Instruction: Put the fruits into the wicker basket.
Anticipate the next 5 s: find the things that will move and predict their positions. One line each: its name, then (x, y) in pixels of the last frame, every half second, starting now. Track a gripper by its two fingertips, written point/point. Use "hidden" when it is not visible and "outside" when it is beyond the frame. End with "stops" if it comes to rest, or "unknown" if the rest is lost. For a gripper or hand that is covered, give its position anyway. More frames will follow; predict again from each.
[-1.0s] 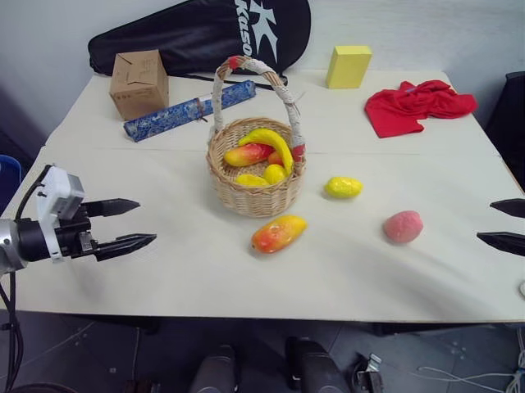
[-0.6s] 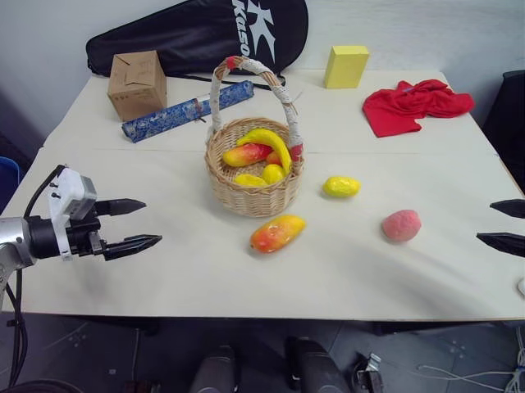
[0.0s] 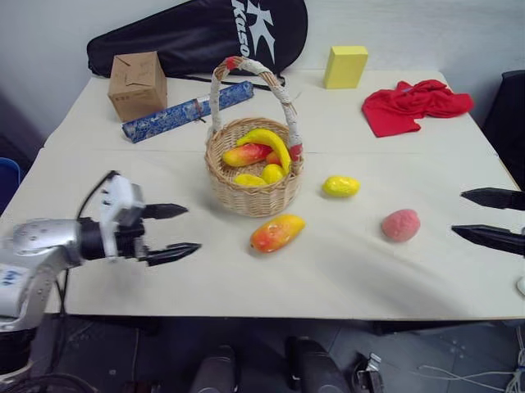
red and yellow mango: (279, 233) (279, 233) (280, 232) (261, 189) (239, 135) (243, 159) (236, 160) (235, 160) (230, 160) (226, 158) (231, 158)
yellow lemon: (343, 188) (343, 188) (343, 188) (343, 188) (343, 188) (343, 188) (339, 185) (338, 180) (313, 150) (265, 108) (264, 131)
pink peach: (402, 226) (402, 226) (402, 226) (402, 226) (402, 226) (402, 226) (397, 223) (396, 222) (393, 220) stops
wicker basket: (256, 160) (256, 160) (256, 160) (256, 160) (256, 160) (256, 160) (252, 159) (251, 159) (246, 158) (242, 156) (246, 158)
left gripper: (189, 210)/(202, 245) (255, 220)/(270, 253) (263, 224)/(279, 250) (246, 186)/(260, 207) (226, 135)/(240, 156) (219, 136)/(241, 161) (203, 160)/(213, 205) (193, 149)/(207, 194) (177, 141)/(194, 183) (176, 136)/(195, 177) (204, 142)/(219, 184)
right gripper: (460, 194)/(450, 228) (355, 213)/(355, 263) (356, 215)/(354, 262) (352, 208)/(348, 253) (346, 202)/(340, 245) (360, 192)/(345, 227) (345, 165)/(328, 196) (332, 170)/(321, 191) (308, 143)/(299, 161) (277, 107)/(267, 123) (356, 145)/(337, 156)

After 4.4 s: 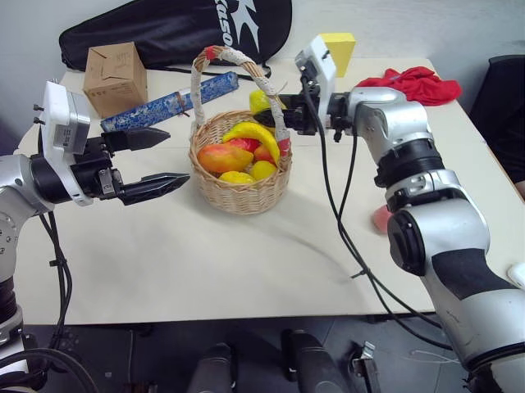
red and yellow mango: (225, 158) (230, 158) (234, 158) (236, 158) (234, 157) (234, 157) (235, 157) (237, 157) (240, 156) (249, 156) (421, 152)
yellow lemon: (266, 103) (264, 126) (263, 149) (262, 158) (262, 158) (262, 158) (263, 158) (266, 158) (267, 158) (279, 161) (455, 162)
pink peach: (390, 219) (390, 218) (390, 218) (387, 216) (378, 212) (311, 137) (265, 119) (261, 127) (258, 134) (270, 138) (452, 136)
wicker basket: (241, 156) (245, 158) (249, 160) (250, 160) (250, 160) (250, 160) (251, 160) (252, 160) (253, 160) (265, 162) (439, 160)
left gripper: (171, 135)/(190, 176) (199, 141)/(215, 183) (227, 147)/(239, 190) (241, 150)/(251, 193) (229, 145)/(242, 188) (198, 138)/(216, 177) (188, 134)/(208, 174) (194, 132)/(214, 172) (199, 131)/(218, 171) (208, 126)/(226, 167) (240, 133)/(255, 172)
right gripper: (261, 99)/(253, 117) (340, 137)/(323, 149) (420, 175)/(393, 181) (423, 203)/(397, 205) (388, 209)/(369, 215) (312, 139)/(299, 151) (265, 121)/(257, 138) (267, 136)/(257, 155) (267, 154)/(254, 170) (286, 154)/(279, 160) (463, 151)/(458, 155)

